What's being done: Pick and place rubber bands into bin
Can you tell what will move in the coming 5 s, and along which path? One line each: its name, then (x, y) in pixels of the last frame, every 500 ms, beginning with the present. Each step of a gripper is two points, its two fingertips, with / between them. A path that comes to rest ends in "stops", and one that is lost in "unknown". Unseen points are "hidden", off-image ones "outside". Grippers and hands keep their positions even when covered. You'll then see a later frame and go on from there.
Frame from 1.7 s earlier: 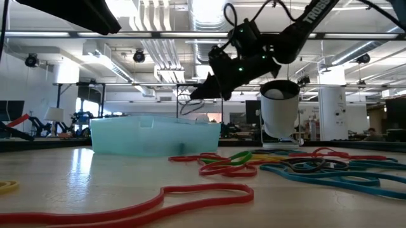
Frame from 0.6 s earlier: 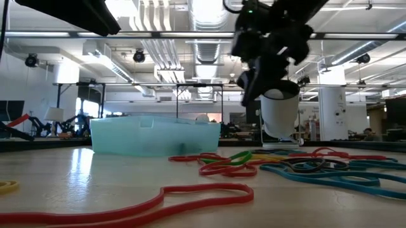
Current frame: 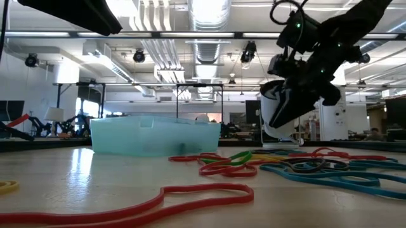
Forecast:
thin dark rubber band: (274, 151) (274, 151) (274, 151) (274, 149) (259, 123) (241, 92) hidden hidden hidden hidden hidden
robot's left gripper: (120, 30)/(112, 30) (120, 30)/(112, 30) (120, 31)/(112, 31) (120, 31)/(112, 30) (120, 31)/(112, 31) (120, 31)/(112, 31) (120, 31)/(112, 31) (120, 31)/(112, 31) (120, 31)/(112, 31) (121, 35)/(113, 35) (159, 8)/(152, 11)
robot's right gripper: (274, 127)/(271, 127) (272, 144)/(270, 143) (271, 154)/(271, 153) (272, 151)/(272, 151) (265, 116)/(265, 116) (242, 68)/(242, 68) (199, 75)/(199, 75) (184, 104)/(184, 104) (222, 80)/(220, 85) (307, 61)/(300, 68) (397, 94)/(387, 102)

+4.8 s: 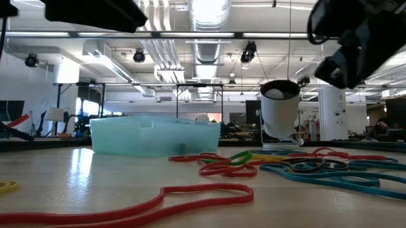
wide black rubber band: hidden hidden hidden hidden hidden hidden hidden hidden hidden (393, 123) (311, 67)
robot's left gripper: (146, 21)/(138, 25) (161, 21)/(156, 25) (159, 29)/(153, 33) (159, 29)/(153, 33) (159, 29)/(153, 33) (158, 32)/(152, 36) (157, 35)/(151, 39) stops
robot's right gripper: (363, 79)/(353, 87) outside outside outside outside outside outside outside outside (378, 103)/(378, 103) (296, 36)/(296, 36)

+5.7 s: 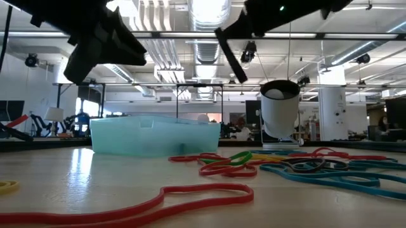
wide black rubber band: (232, 56) (188, 95) (173, 118) (174, 122) hidden hidden hidden hidden hidden hidden hidden
yellow rubber band: (4, 187) (4, 187) (4, 187) (4, 187) (4, 187) (4, 187) (4, 187) (4, 187) (4, 187) (22, 181) (44, 174)
robot's left gripper: (144, 52)/(144, 59) (138, 62)/(137, 71) (136, 64)/(136, 73) (136, 65)/(136, 73) (144, 74)/(139, 80) (110, 76)/(95, 75) (48, 130)/(19, 127) (19, 185)/outside (16, 212)/outside outside (98, 189)/(97, 190)
robot's right gripper: (218, 39)/(218, 39) (181, 67)/(181, 67) (174, 101)/(174, 101) (176, 97)/(178, 98) (202, 95)/(201, 99) outside/(250, 10) outside outside outside outside outside

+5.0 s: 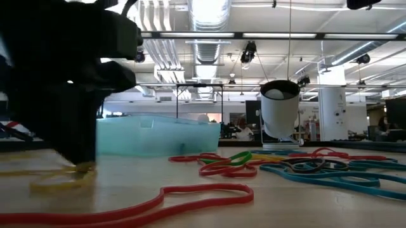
yellow rubber band: (44, 174) (90, 153) (136, 133) (144, 121) (144, 111) (142, 107) (137, 118) hidden hidden hidden hidden
robot's left gripper: (98, 189)/(97, 190) (121, 142)/(121, 142) (150, 98)/(150, 98) (159, 25)/(159, 25) (155, 24)/(155, 24) (148, 80)/(148, 80) (145, 92)/(145, 92) (145, 91)/(145, 94) (156, 77)/(156, 79) (142, 61)/(139, 63) (142, 60)/(139, 62)
robot's right gripper: outside outside outside outside outside outside outside outside (345, 62)/(333, 65) (333, 130)/(324, 126) (324, 151)/(318, 145)

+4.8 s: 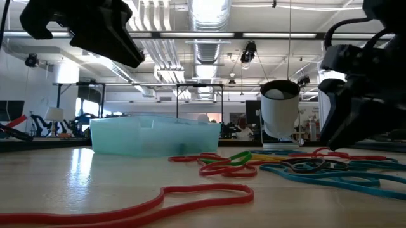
red rubber band: (315, 153) (314, 153) (309, 144) (294, 128) (256, 108) (218, 89) hidden hidden hidden hidden hidden
robot's left gripper: (142, 60)/(139, 62) (142, 60)/(139, 62) (142, 60)/(139, 62) (124, 73)/(122, 77) (105, 88)/(104, 92) (104, 90)/(103, 94) (104, 89)/(103, 94) (105, 89)/(104, 93) (106, 89)/(105, 93) (114, 87)/(112, 90) (143, 59)/(139, 60)
robot's right gripper: (329, 146)/(321, 141) (324, 157)/(319, 150) (319, 148)/(319, 148) (284, 96)/(284, 96) (231, 54)/(231, 54) (205, 53)/(205, 53) (188, 74)/(188, 74) (187, 89)/(187, 89) (192, 86)/(194, 89) (256, 54)/(251, 62) (353, 60)/(343, 70)

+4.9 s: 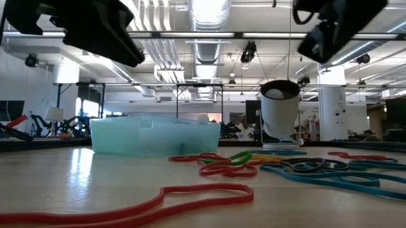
red rubber band: (357, 156) (357, 156) (357, 156) (357, 156) (347, 147) (330, 132) (298, 103) (256, 64) (235, 57) (200, 81) (183, 104)
robot's right gripper: (337, 48)/(327, 59) (383, 111)/(373, 116) (379, 142)/(371, 144) (379, 164)/(371, 163) (373, 164)/(373, 164) (350, 129)/(350, 129) (293, 70)/(293, 70) (257, 24)/(257, 24) (226, 25)/(226, 25) (196, 51)/(196, 51) (183, 77)/(183, 77)

